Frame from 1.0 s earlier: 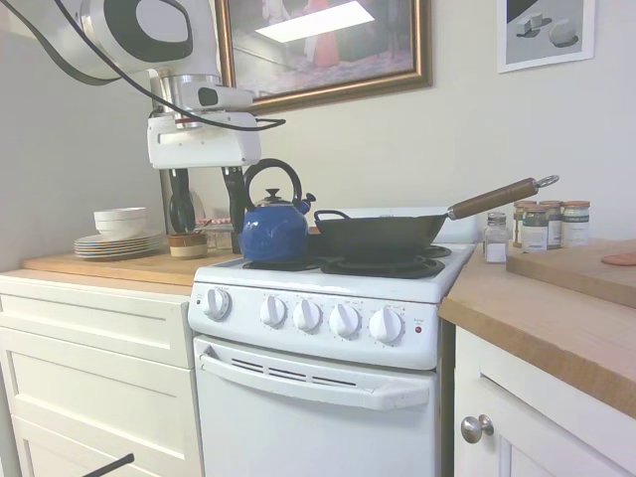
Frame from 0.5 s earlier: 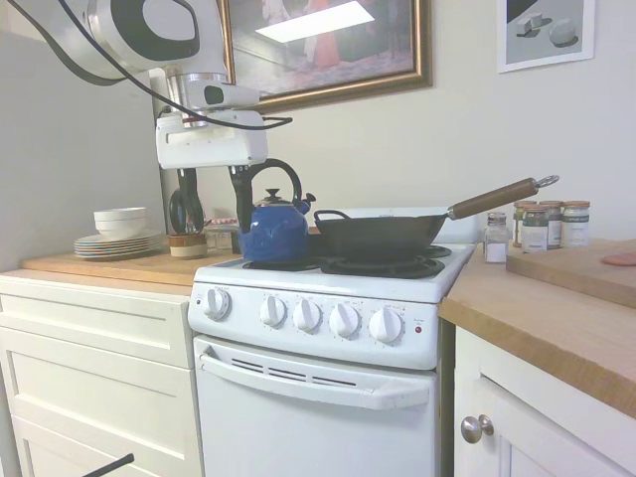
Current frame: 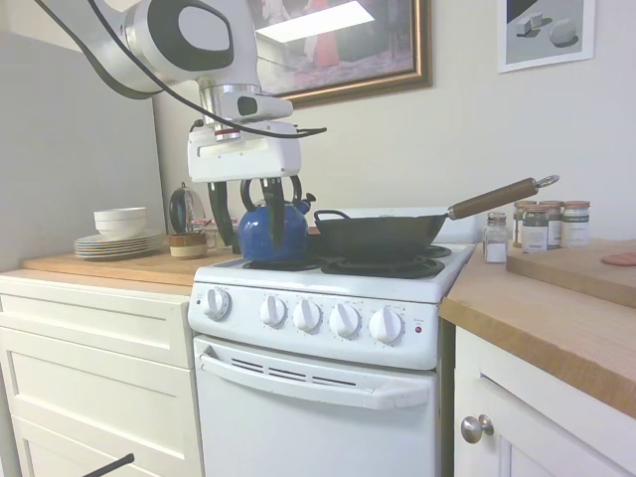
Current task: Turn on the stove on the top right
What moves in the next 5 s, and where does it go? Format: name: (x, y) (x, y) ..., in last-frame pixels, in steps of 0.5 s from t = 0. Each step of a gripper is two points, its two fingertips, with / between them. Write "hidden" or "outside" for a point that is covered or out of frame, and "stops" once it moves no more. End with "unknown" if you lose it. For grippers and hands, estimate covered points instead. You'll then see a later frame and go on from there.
gripper: (272, 243)/(234, 240) (296, 264)/(257, 260) (316, 272)/(277, 268) (310, 282)/(291, 280) (310, 291)/(303, 290) (315, 299)/(315, 299) (325, 307)/(325, 307) (337, 305)/(337, 305) stops

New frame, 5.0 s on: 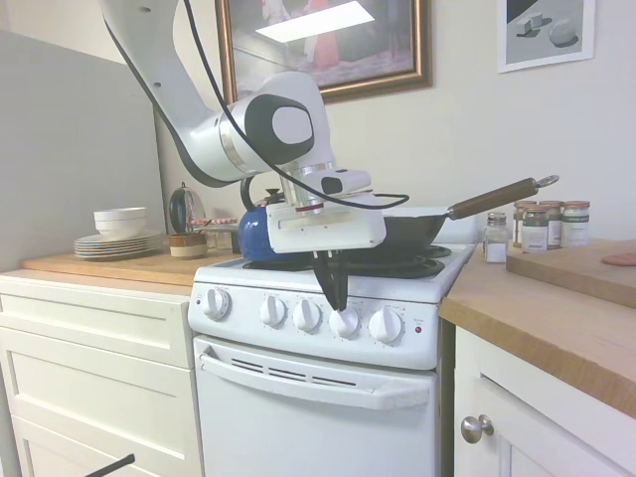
gripper: (338, 305)/(338, 305) (332, 306)/(332, 306) (329, 309)/(329, 309) (325, 311)/(325, 311) (328, 316)/(328, 316) (332, 321)/(332, 321) (333, 327)/(333, 327) (333, 328)/(333, 328) (332, 326)/(332, 326) (324, 320)/(324, 320) (309, 314)/(309, 314)

